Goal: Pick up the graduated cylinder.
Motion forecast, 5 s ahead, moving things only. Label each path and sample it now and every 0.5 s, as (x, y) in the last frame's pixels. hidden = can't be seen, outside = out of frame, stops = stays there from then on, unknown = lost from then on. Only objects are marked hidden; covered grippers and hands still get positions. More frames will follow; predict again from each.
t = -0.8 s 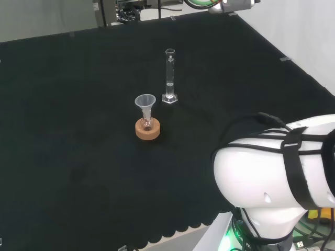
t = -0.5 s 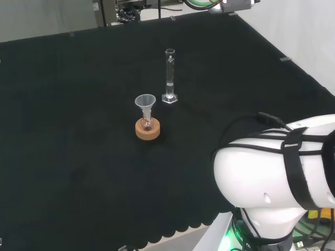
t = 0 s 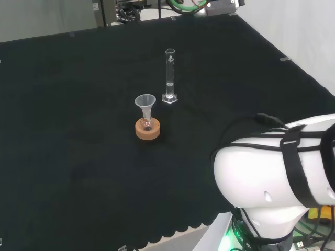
robot's hand: outside outside outside (180, 10) outside outside (178, 34) (180, 43) (179, 57) (173, 63) (168, 69)

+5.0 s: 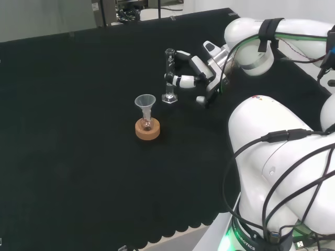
robot's hand: (168, 69) (166, 73) (164, 73) (164, 74) (164, 74) (164, 75) (165, 78) (168, 77) (168, 78) (161, 78) (161, 73)

